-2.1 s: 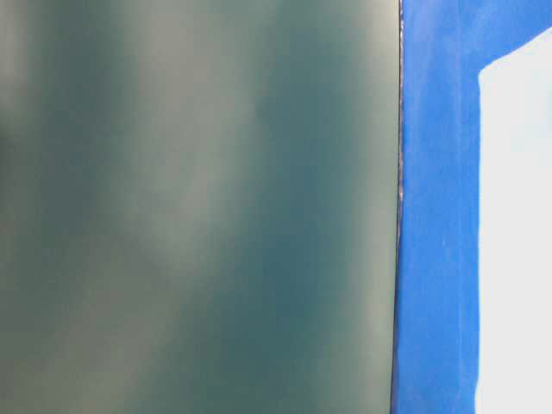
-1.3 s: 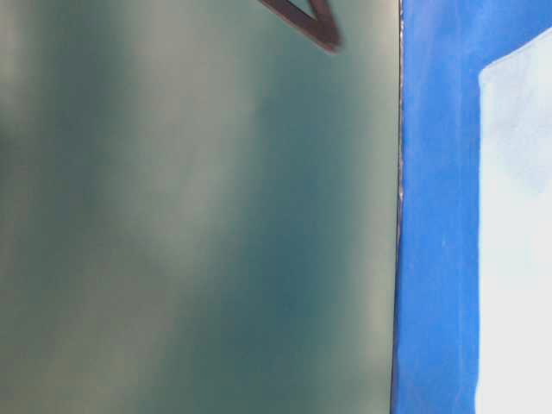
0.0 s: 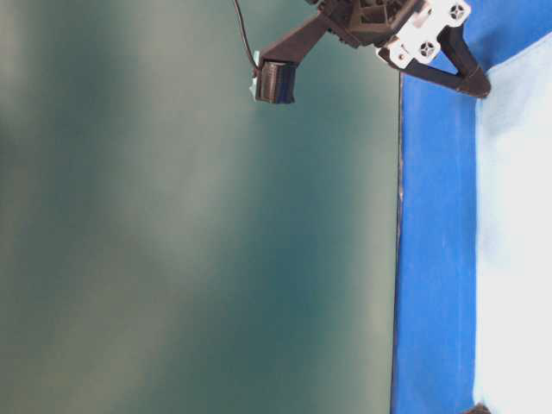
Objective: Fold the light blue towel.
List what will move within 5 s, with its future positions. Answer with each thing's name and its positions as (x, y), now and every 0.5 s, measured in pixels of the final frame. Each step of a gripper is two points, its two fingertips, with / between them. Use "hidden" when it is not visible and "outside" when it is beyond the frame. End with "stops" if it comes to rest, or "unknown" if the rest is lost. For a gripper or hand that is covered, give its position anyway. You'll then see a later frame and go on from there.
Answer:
light blue towel: (515, 229) (499, 234) (516, 178) (541, 106) hidden hidden hidden hidden hidden hidden (525, 114)
right gripper: (485, 96)/(489, 89) (459, 87)/(463, 81) (487, 52)/(490, 48) (529, 10)/(531, 8) outside outside outside (500, 13)/(524, 3) outside outside (538, 17)/(544, 10)
left gripper: (480, 404)/(486, 408) (435, 405)/(441, 409) outside outside outside outside outside outside outside outside outside

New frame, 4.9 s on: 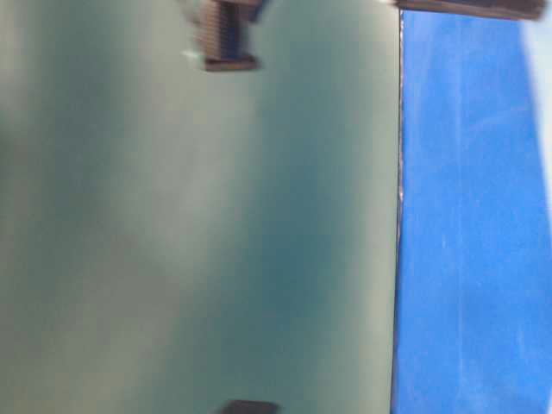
light blue towel: (542, 91) (462, 206) (455, 198) (423, 164) (425, 108) (427, 53) (383, 15) (456, 29) (497, 86) (504, 112) (503, 112)
right gripper: (538, 17)/(544, 10) outside (339, 6)/(345, 2) (314, 45)/(318, 39) (307, 56)/(311, 50) (300, 67)/(303, 61) outside (384, 135)/(387, 130) (395, 154)/(399, 148) (397, 158)/(404, 151) (368, 129)/(376, 121)

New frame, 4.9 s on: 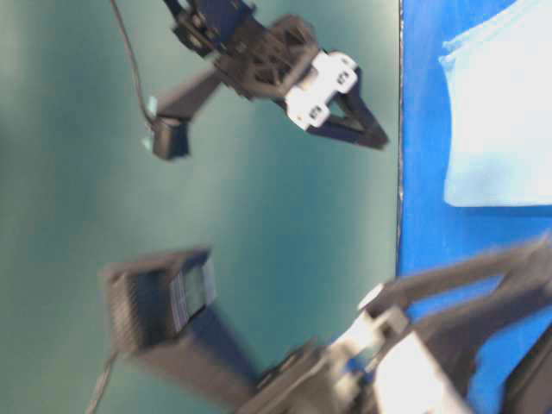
light blue towel: (503, 112) (503, 112) (503, 112) (503, 112) (503, 112) (503, 112) (505, 112) (505, 112) (503, 110) (502, 108) (523, 108)
right gripper: (381, 148)/(388, 141) (319, 56)/(332, 46) outside outside outside (452, 61)/(459, 53) (466, 59)/(472, 49) (465, 62)/(470, 50) (465, 46)/(470, 36) (464, 30)/(471, 22) outside
left gripper: outside (285, 351)/(288, 399) outside (285, 364)/(292, 388) (343, 288)/(352, 305) (440, 177)/(449, 182) (469, 182)/(478, 187) (470, 183)/(478, 188) (471, 181)/(479, 187) (472, 179)/(481, 186) outside

